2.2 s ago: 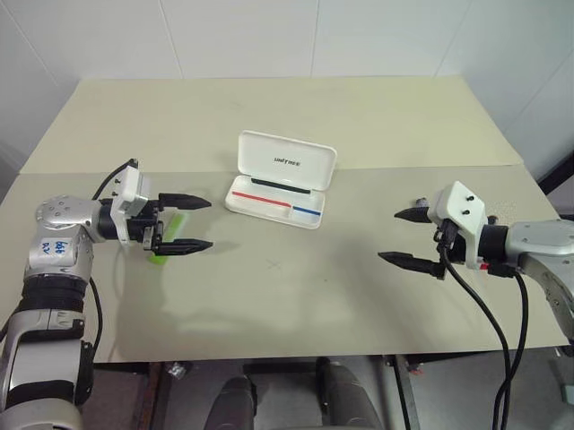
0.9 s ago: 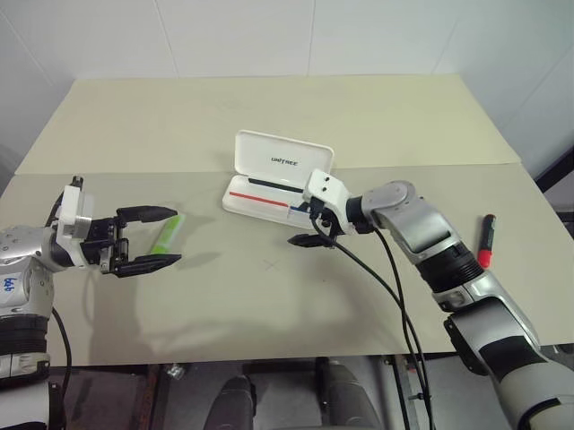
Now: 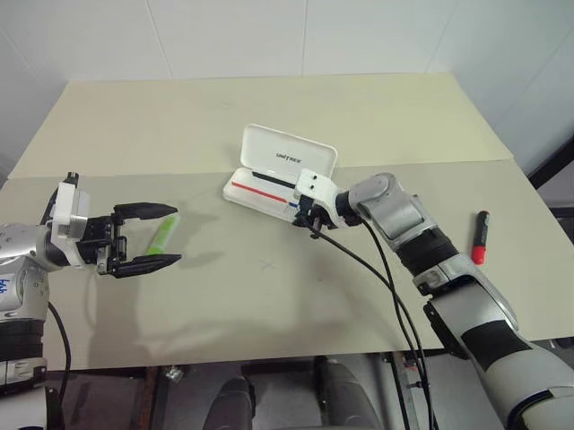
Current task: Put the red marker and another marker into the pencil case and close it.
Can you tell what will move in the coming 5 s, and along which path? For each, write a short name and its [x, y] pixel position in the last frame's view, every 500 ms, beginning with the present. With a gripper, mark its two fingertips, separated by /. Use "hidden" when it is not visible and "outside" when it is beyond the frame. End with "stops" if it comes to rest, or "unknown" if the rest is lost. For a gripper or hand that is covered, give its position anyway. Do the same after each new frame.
white pencil case: [281, 175] [283, 232] [280, 248] [280, 240] [281, 232] [282, 227] [283, 225] [283, 227] [285, 232] [287, 236] [287, 236]
left gripper: [178, 210]/[181, 256] [185, 205]/[188, 252] [194, 204]/[196, 249] [197, 204]/[199, 249] [200, 205]/[201, 250] [206, 207]/[208, 252] [215, 208]/[216, 252] [218, 208]/[219, 251] [221, 210]/[222, 253] [223, 213]/[224, 256] [224, 217]/[225, 260]
right gripper: [295, 213]/[291, 223] [319, 271]/[319, 279] [320, 286]/[321, 293] [317, 272]/[319, 287] [315, 259]/[320, 290] [319, 256]/[326, 302] [328, 238]/[331, 286] [328, 227]/[328, 273] [319, 263]/[326, 308] [340, 248]/[344, 292] [411, 196]/[393, 231]

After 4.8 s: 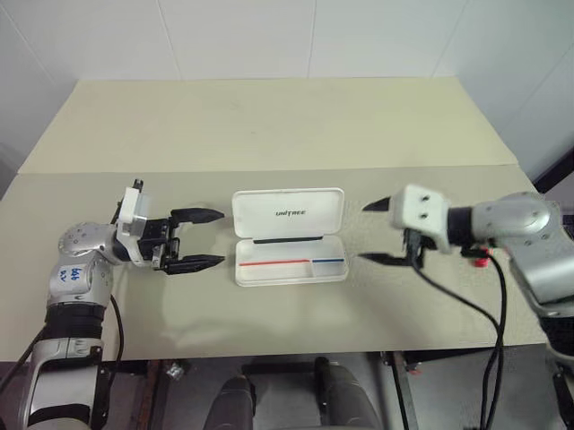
black marker with red cap: [483, 240] [483, 240] [483, 240] [485, 235] [439, 209] [334, 212] [291, 244] [294, 244] stops
left gripper: [224, 215]/[225, 258] [225, 220]/[226, 263] [228, 223]/[228, 266] [228, 223]/[228, 266] [229, 221]/[229, 264] [224, 217]/[225, 261] [216, 218]/[218, 262] [214, 219]/[217, 264] [170, 212]/[196, 235] [146, 229]/[179, 242] [163, 219]/[184, 228]
right gripper: [361, 210]/[357, 255] [469, 190]/[438, 209] [503, 225]/[472, 224] [492, 226]/[467, 228] [435, 200]/[426, 204] [324, 205]/[321, 212] [278, 235]/[277, 254] [271, 223]/[274, 267] [320, 206]/[314, 255] [347, 201]/[338, 248] [354, 202]/[344, 249]

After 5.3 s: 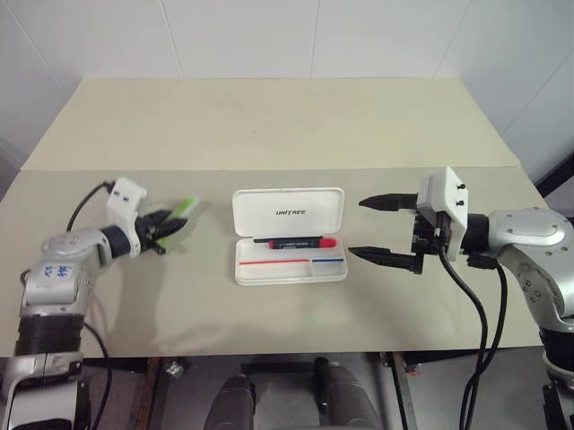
green highlighter: [176, 220] [216, 217] [256, 244] [273, 269] [273, 264] [274, 270] stops
small gray eraser: hidden [415, 204] [415, 204] [415, 204] [415, 204] [415, 204] [415, 204] [415, 204] [414, 203] [392, 219] [343, 258]
left gripper: [173, 212]/[187, 219] [217, 209]/[227, 223] [261, 234]/[265, 252] [277, 262]/[280, 280] [279, 256]/[282, 274] [281, 253]/[283, 276] [279, 243]/[277, 277] [277, 233]/[270, 279] [263, 218]/[256, 270] [250, 208]/[245, 259] [248, 206]/[244, 256]
right gripper: [359, 203]/[348, 249] [370, 211]/[359, 257] [381, 220]/[368, 266] [386, 224]/[371, 269] [386, 222]/[371, 267] [387, 222]/[371, 267] [397, 213]/[380, 242] [407, 204]/[389, 218] [414, 198]/[400, 202] [393, 213]/[385, 219] [343, 252]/[339, 262]

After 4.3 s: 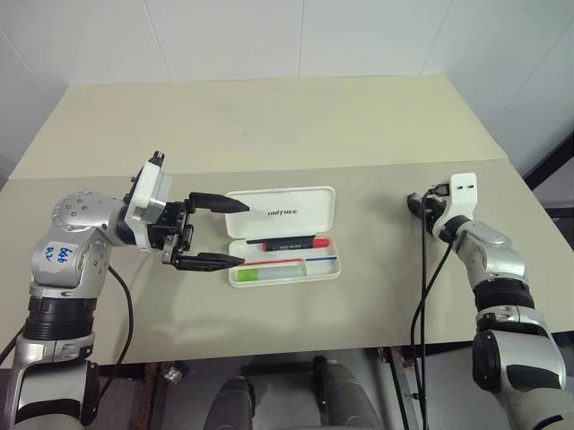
white pencil case: [287, 236] [287, 236] [287, 236] [287, 236] [287, 236] [287, 236] [287, 236] [287, 238] [290, 249] [291, 258] [290, 259]
small gray eraser: [415, 201] [366, 240] [324, 272] [324, 263] [326, 264] [330, 265] [330, 265] [330, 265] [330, 265] hidden hidden
left gripper: [250, 209]/[245, 261] [249, 207]/[244, 257] [247, 206]/[244, 256] [247, 213]/[244, 262] [246, 209]/[245, 256] [244, 190]/[249, 221] [240, 179]/[242, 187] [243, 184]/[243, 188] [251, 213]/[252, 217] [262, 239]/[263, 242] [264, 238]/[264, 249]
right gripper: [416, 195]/[407, 199] [366, 234]/[361, 242] [323, 267]/[320, 277] [323, 257]/[321, 271] [322, 238]/[318, 281] [355, 204]/[345, 249] [379, 203]/[367, 251] [399, 209]/[392, 259] [409, 213]/[409, 265] [407, 211]/[407, 263] [402, 209]/[403, 260]

